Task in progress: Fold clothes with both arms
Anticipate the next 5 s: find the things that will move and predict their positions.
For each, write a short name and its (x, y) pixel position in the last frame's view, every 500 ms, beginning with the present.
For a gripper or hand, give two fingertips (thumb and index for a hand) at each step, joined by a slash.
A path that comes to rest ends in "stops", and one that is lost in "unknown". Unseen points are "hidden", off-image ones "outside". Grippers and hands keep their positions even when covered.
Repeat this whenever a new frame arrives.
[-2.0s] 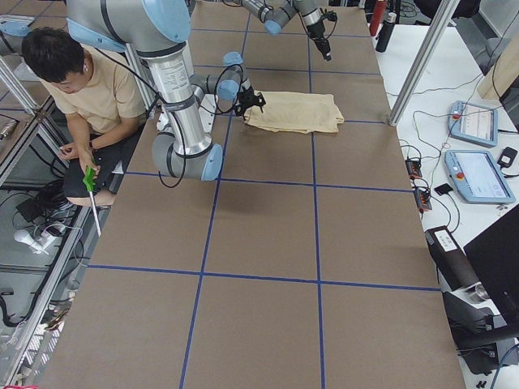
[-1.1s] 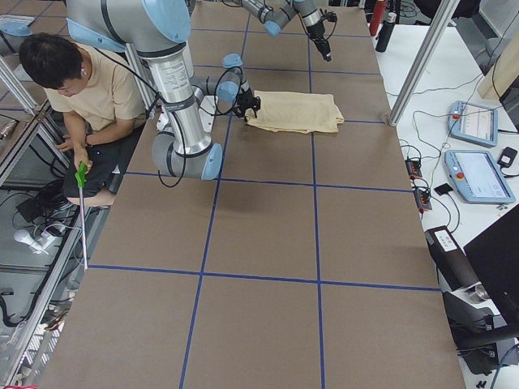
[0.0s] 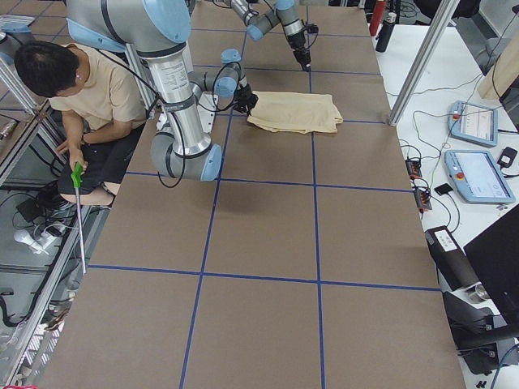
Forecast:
pale yellow shirt: (294, 112) (294, 112) (294, 112) (293, 112) (291, 111) (288, 110) (291, 110) (297, 110) (303, 110) stops
hand on the right: (83, 169)/(75, 175) (85, 168)/(78, 174) (88, 166)/(81, 173) (91, 165)/(83, 173) (93, 168)/(85, 175) (95, 171)/(87, 178) stops
robot's left gripper: (297, 74)/(301, 75) (267, 84)/(272, 85) (254, 91)/(259, 92) (250, 93)/(255, 94) (252, 94)/(252, 94) (249, 85)/(249, 85) (254, 72)/(254, 72) (290, 75)/(290, 75) (311, 79)/(311, 79) (319, 85)/(319, 85) (319, 84)/(325, 84)
robot's right gripper: (249, 116)/(249, 117) (249, 116)/(248, 117) (249, 116)/(248, 116) (249, 116)/(248, 116) (249, 116)/(248, 116) (248, 112)/(247, 112) (259, 104)/(258, 104) (294, 100)/(294, 100) (313, 109)/(312, 109) (325, 114)/(324, 115) (348, 112)/(336, 121)

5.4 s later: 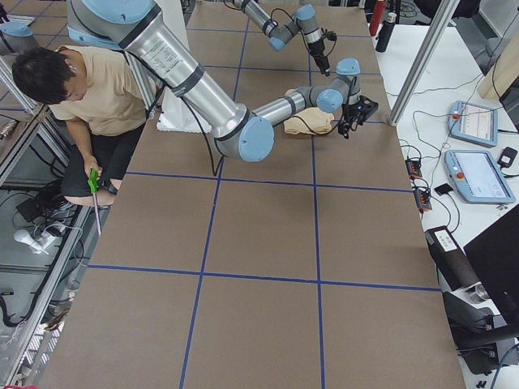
robot's left gripper: (324, 74)/(328, 76) (323, 38)/(322, 43) (318, 4)/(313, 11) outside outside outside outside outside stops
robot's right gripper: (360, 125)/(347, 137) (376, 162)/(367, 180) (364, 206)/(365, 231) (332, 230)/(338, 258) (320, 226)/(327, 254) (309, 225)/(314, 253) (293, 229)/(298, 257) (284, 231)/(288, 259) stops

